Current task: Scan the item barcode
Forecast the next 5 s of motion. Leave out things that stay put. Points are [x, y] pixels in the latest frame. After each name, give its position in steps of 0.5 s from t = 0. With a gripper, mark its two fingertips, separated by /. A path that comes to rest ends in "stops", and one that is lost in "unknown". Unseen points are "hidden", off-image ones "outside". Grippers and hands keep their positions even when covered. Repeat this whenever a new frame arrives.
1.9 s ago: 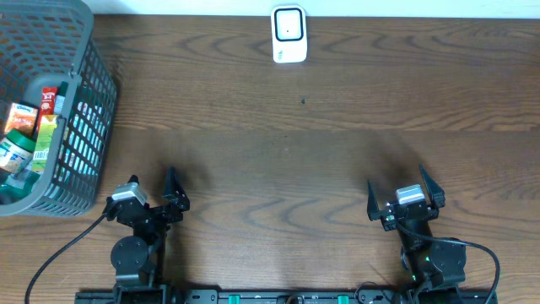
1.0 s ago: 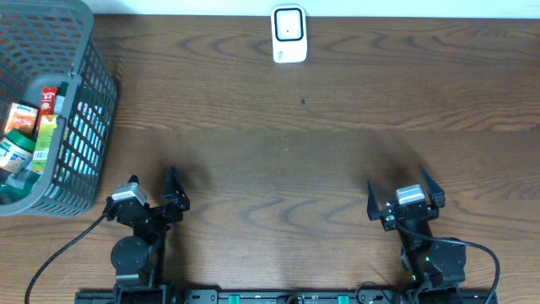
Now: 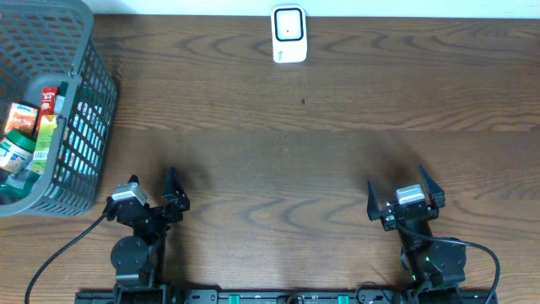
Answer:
robot's left gripper: [139, 176]/[174, 168] [139, 176]/[174, 168] [139, 175]/[174, 168] [156, 185]/[191, 181] [122, 115]/[169, 107] [48, 64]/[103, 54] outside/[14, 83] [10, 131]/[47, 112] [31, 145]/[64, 128] [46, 151]/[69, 140] [50, 146]/[62, 141]

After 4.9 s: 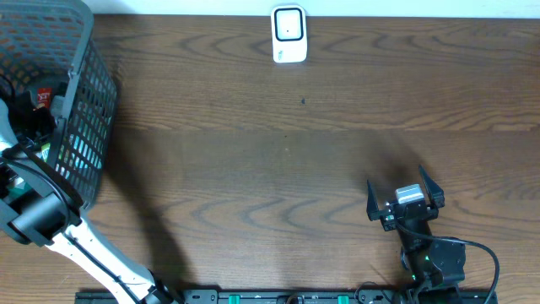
green and yellow carton: [44, 142] [32, 130] [60, 98] [142, 74] [247, 115] [335, 149] [352, 157] [369, 164] stops
robot's left gripper: [50, 146]/[62, 141] [42, 138]/[54, 132] outside [138, 77]/[156, 75] [278, 112]/[291, 113] [338, 145]/[349, 147] [361, 153]/[373, 154] [356, 157]/[383, 161] [347, 146]/[380, 152] [176, 66]/[216, 58] outside

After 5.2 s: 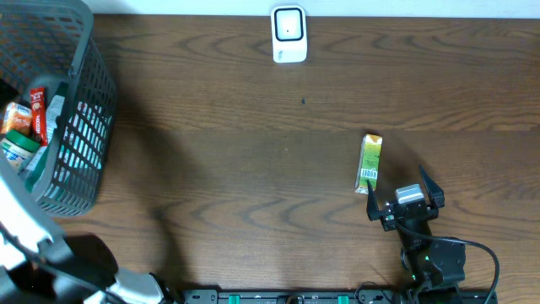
jar with green lid: [15, 152] [15, 152] [15, 152] [15, 152] hidden hidden hidden [33, 132] [35, 134] [36, 135] [30, 128]
small orange packet: [17, 119] hidden [17, 119] [18, 118] [21, 109] hidden hidden hidden [27, 105] stops
red stick sachet: [39, 115] [39, 115] [39, 115] [39, 115] [43, 111] [46, 109] [48, 108] stops
robot's left gripper: outside outside/[31, 128] outside/[30, 149] outside/[27, 147] [6, 161]/[36, 153] outside/[40, 119] outside/[41, 115] [18, 127]/[48, 125] [17, 133]/[54, 124] [25, 143]/[55, 130] [28, 139]/[50, 129]

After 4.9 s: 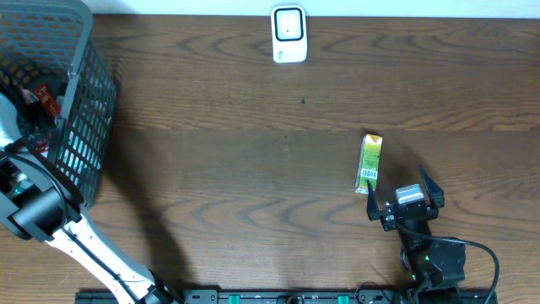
jar with green lid: [36, 135] [4, 101] [10, 72] [231, 148] [278, 168] [279, 173] [282, 173] [281, 173] [294, 172] [302, 169] [302, 168]
robot's left gripper: [30, 140]/[51, 130] outside/[3, 89] [20, 93]/[55, 71] [216, 147]/[244, 147] [264, 167]/[293, 172] [269, 156]/[305, 162] [244, 160]/[273, 161] [245, 172]/[261, 172] [266, 181]/[281, 182] [272, 178]/[290, 179] [266, 178]/[297, 178]

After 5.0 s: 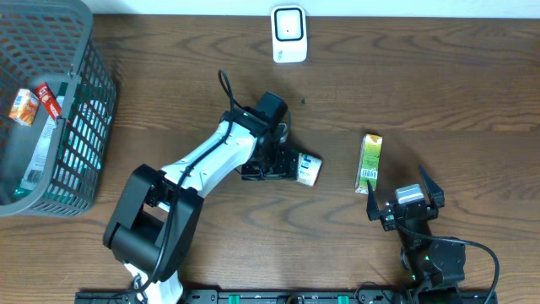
jar with green lid: [302, 168] [298, 187] [300, 176] [299, 178] [299, 185] [299, 184] [299, 172] [299, 182] [299, 182] hidden hidden
robot's left gripper: [266, 178]/[297, 178] [230, 143]/[261, 135] [178, 133]/[214, 119] [164, 133]/[201, 119] stops
robot's right gripper: [369, 181]/[415, 167] [369, 181]/[415, 167] [369, 181]/[415, 167] [369, 181]/[415, 167] [369, 181]/[415, 167] [367, 182]/[413, 167] [376, 174]/[427, 157] [368, 134]/[414, 117] [317, 176]/[338, 154] [296, 205]/[308, 176] [297, 198]/[306, 176]

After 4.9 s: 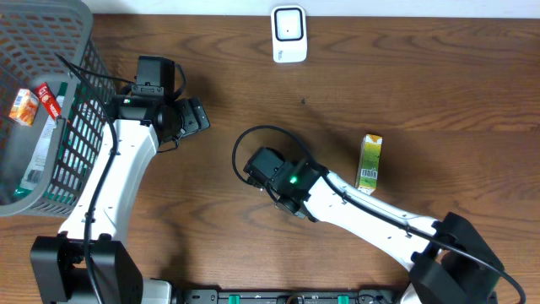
jar with green lid: hidden [300, 165] [303, 162] [306, 158] [307, 157] [306, 157] [303, 157] [308, 159] [299, 158] [291, 157] [287, 157]
robot's right gripper: [295, 198]/[305, 175] [297, 198]/[305, 176] [293, 192]/[301, 170] [295, 178]/[305, 155] [290, 168]/[304, 145] [319, 135]/[344, 130] [309, 143]/[333, 147] [298, 151]/[318, 155] [286, 158]/[307, 160] [282, 157]/[305, 158] [277, 155]/[301, 155]

